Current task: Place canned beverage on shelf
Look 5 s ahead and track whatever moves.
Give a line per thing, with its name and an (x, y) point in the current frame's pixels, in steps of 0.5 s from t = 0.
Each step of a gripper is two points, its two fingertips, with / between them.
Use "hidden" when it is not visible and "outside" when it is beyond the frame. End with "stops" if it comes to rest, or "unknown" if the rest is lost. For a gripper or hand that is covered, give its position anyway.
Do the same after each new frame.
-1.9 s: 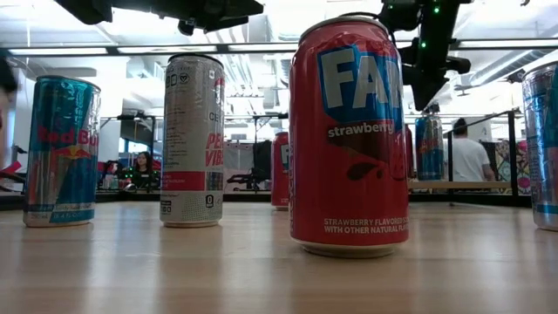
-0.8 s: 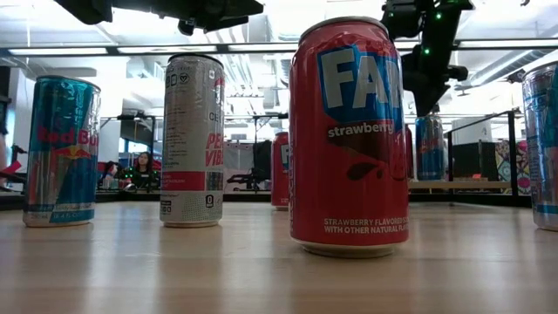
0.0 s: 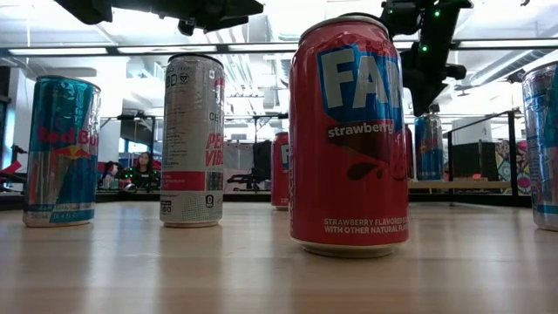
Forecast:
robot's left gripper: (246, 18)/(260, 9) (246, 18)/(260, 9) (246, 16)/(260, 7) (246, 11)/(259, 0) stops
robot's right gripper: (418, 116)/(418, 116) (421, 118)/(421, 118) (417, 113)/(417, 113) (414, 99)/(414, 99) (430, 101)/(430, 101) (416, 111)/(416, 111) (422, 117)/(422, 117) (425, 115)/(425, 115) (422, 111)/(422, 111) (422, 111)/(422, 111) (425, 115)/(425, 115)

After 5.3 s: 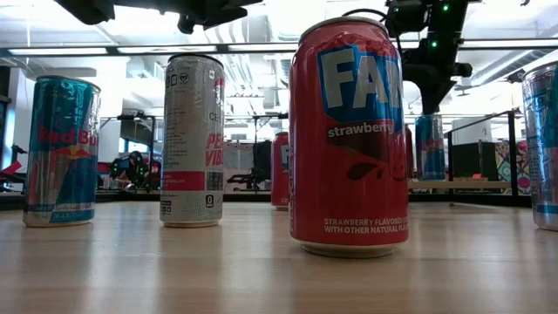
robot's right gripper: (428, 114)/(428, 114) (419, 112)/(420, 112) (425, 115)/(425, 115) (426, 112)/(426, 112) (423, 114)/(423, 114) (428, 115)/(428, 115) (422, 101)/(422, 101) (448, 108)/(448, 108) (439, 116)/(439, 116) stops

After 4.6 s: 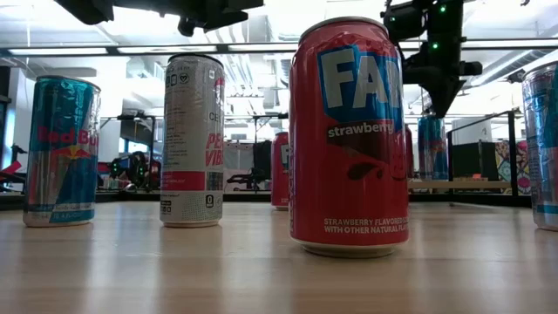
blue Red Bull can: (432, 148) (429, 148) (428, 148) (426, 149) (426, 149) (425, 149) (423, 149) (421, 150) stops
robot's right gripper: (442, 117)/(442, 117) (433, 119)/(433, 119) (439, 118)/(439, 118) (436, 117)/(436, 117) (436, 117)/(436, 117) (436, 118)/(436, 118) (427, 118)/(427, 118) (433, 120)/(433, 120) (424, 119)/(424, 119) (428, 119)/(428, 119) (424, 118)/(424, 118)

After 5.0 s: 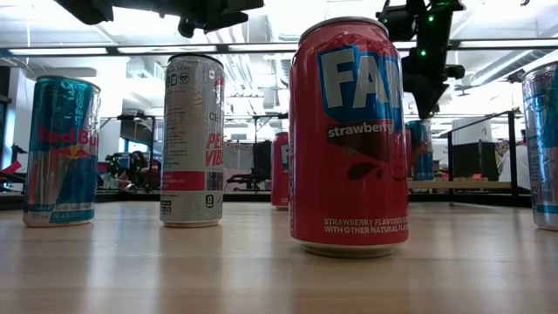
robot's right gripper: (424, 118)/(424, 118) (404, 114)/(404, 114) (416, 123)/(416, 123) (418, 123)/(418, 123) (415, 113)/(415, 113) (433, 118)/(433, 118) (431, 126)/(431, 126) (434, 124)/(434, 124) (437, 126)/(437, 126) (424, 124)/(424, 124) (432, 117)/(432, 117)

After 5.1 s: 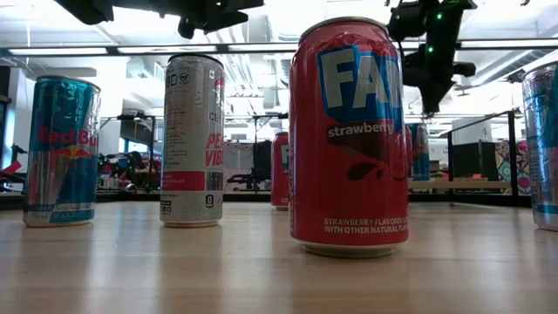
robot's right gripper: (428, 113)/(428, 113) (417, 116)/(417, 116) (421, 122)/(421, 122) (423, 122)/(423, 122) (414, 117)/(414, 117) (412, 123)/(412, 123) (415, 122)/(415, 122) (435, 107)/(435, 107) (432, 117)/(432, 117) (428, 122)/(428, 122) (425, 122)/(425, 122)

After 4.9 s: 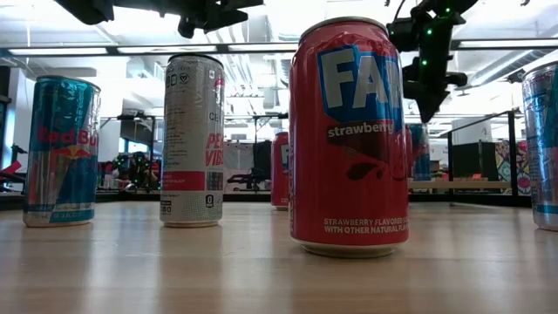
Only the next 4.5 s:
robot's right gripper: (425, 122)/(425, 122) (412, 115)/(412, 115) (407, 120)/(407, 120) (405, 124)/(406, 124) (406, 125)/(406, 125) (411, 125)/(411, 125) (412, 120)/(412, 120) (420, 109)/(420, 109) (438, 120)/(438, 120) (428, 133)/(428, 133)

